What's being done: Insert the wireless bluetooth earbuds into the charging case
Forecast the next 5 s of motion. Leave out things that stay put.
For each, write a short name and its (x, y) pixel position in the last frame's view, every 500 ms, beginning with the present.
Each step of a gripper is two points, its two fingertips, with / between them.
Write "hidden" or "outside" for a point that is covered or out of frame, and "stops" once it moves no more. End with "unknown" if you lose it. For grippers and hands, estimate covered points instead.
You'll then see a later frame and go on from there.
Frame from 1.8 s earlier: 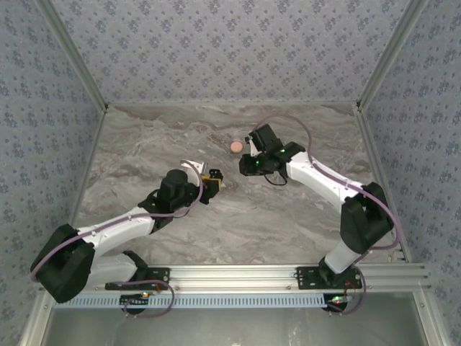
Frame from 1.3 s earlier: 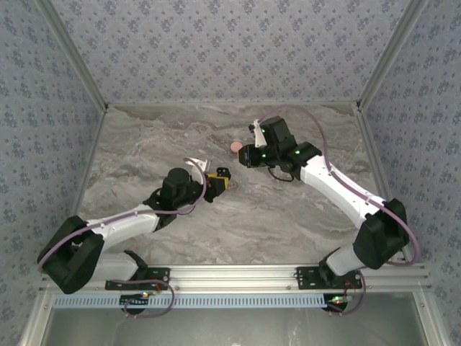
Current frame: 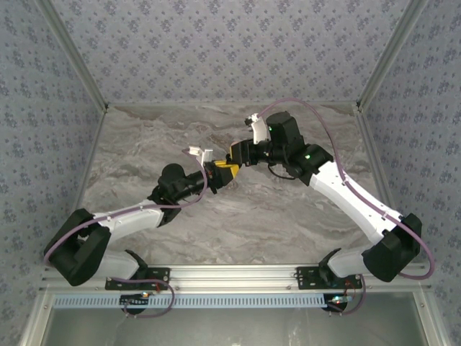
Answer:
robot's right gripper: (230, 151)/(234, 150) (230, 151)/(234, 150) (229, 152)/(233, 151) (230, 152)/(234, 151) (231, 153)/(235, 152) (233, 156)/(237, 155) (235, 157)/(239, 156) (234, 158)/(238, 157) (234, 159)/(238, 158) stops

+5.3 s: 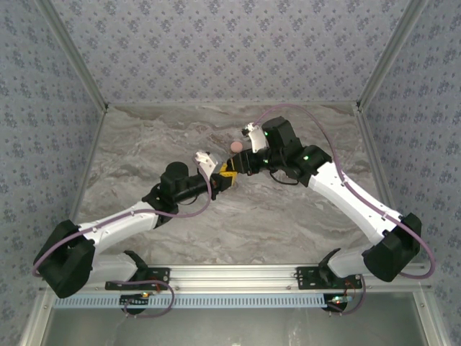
black round charging case: (232, 165) (231, 165) (219, 162) (200, 162) (181, 171) (173, 176) (170, 179) (169, 180) (168, 181) (168, 182) (173, 182)
black wireless earbud: hidden (223, 235) (216, 254) (211, 266) (211, 266) (211, 266) hidden hidden hidden hidden hidden
robot's left gripper: (232, 169)/(235, 173) (232, 170)/(234, 173) (221, 167)/(225, 169) (198, 166)/(204, 167) (179, 175)/(184, 175) (173, 181)/(179, 180) (172, 182)/(177, 181) (170, 184)/(175, 183) (169, 185)/(175, 184) (169, 186)/(174, 185) (174, 186)/(180, 185)
robot's right gripper: (232, 163)/(236, 161) (232, 164)/(236, 163) (247, 166)/(256, 165) (252, 192)/(263, 190) (230, 233)/(240, 223) (220, 258)/(226, 246) (210, 265)/(213, 254) (209, 267)/(211, 258) (209, 265)/(211, 258) (213, 252)/(214, 250) (233, 215)/(234, 214)

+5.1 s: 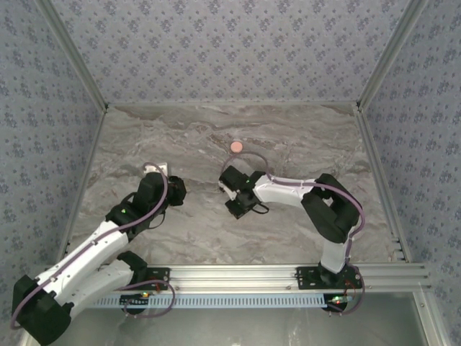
robot's right gripper: (236, 211)/(238, 210) (237, 208)/(244, 204) (236, 217)/(238, 216) (245, 217)/(246, 216) (250, 207)/(251, 206) (245, 204)/(256, 202) (244, 209)/(254, 208) (243, 208)/(252, 208) (240, 204)/(249, 203) stops

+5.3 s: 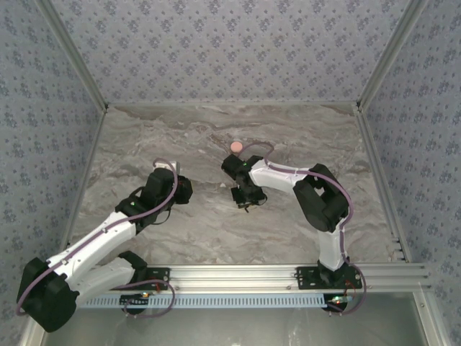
black round charging case: (182, 182) (192, 184) (220, 181) (229, 174) (238, 167) (241, 163) stops
black wireless earbud: (246, 209) (253, 208) (250, 184) (247, 172) (243, 161) (241, 157) (240, 158) (239, 159) (238, 159) hidden hidden
robot's left gripper: (183, 186)/(189, 185) (193, 188)/(198, 188) (220, 186)/(224, 187) (237, 182)/(240, 184) (242, 172)/(244, 175) (241, 168)/(244, 170) stops
robot's right gripper: (244, 206)/(249, 205) (251, 204)/(255, 204) (249, 179)/(252, 179) (243, 156)/(246, 157) (243, 150)/(245, 151) (241, 151)/(244, 151) (240, 151)/(243, 151) (240, 153)/(243, 153) (239, 155)/(242, 155) (236, 159)/(243, 158) (236, 159)/(245, 157)

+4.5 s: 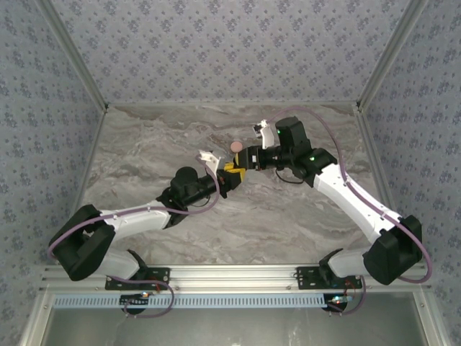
black round charging case: (239, 162) (239, 162) (239, 162) (239, 161) (240, 161) (240, 162) (242, 163) (246, 160) (252, 158) (252, 160) (247, 156)
robot's left gripper: (240, 167)/(243, 170) (241, 166)/(244, 169) (241, 165)/(244, 167) (241, 166)/(244, 168) (241, 166)/(244, 169) (242, 167)/(245, 170) (242, 167)/(245, 170) (246, 165)/(248, 169) (252, 164)/(254, 168) (253, 164)/(254, 168) (247, 159)/(250, 162)
robot's right gripper: (236, 159)/(243, 158) (236, 159)/(245, 157) (239, 160)/(249, 158) (242, 158)/(248, 156) (243, 159)/(245, 158) (240, 161)/(245, 159) (246, 157)/(252, 155) (264, 154)/(266, 154) (256, 152)/(257, 152) (254, 150)/(254, 150) (263, 153)/(265, 153)

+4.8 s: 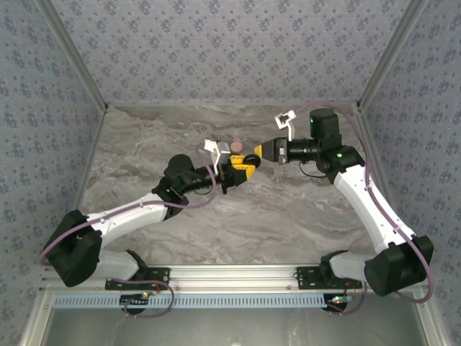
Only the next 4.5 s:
black round charging case: (251, 161) (241, 149) hidden (233, 169) stops
robot's left gripper: (251, 162)/(253, 166) (239, 152)/(243, 154) (231, 162)/(235, 161) (233, 170)/(237, 168) (232, 173)/(240, 170) (208, 162)/(224, 161) (161, 157)/(181, 158) (130, 166)/(156, 167) stops
robot's right gripper: (255, 151)/(256, 151) (280, 156)/(282, 156) (289, 168)/(291, 168) (290, 169)/(292, 170) (289, 171)/(292, 171) (297, 167)/(308, 168) (315, 168)/(328, 170) (314, 169)/(328, 171) (317, 164)/(331, 166) (310, 165)/(325, 165)

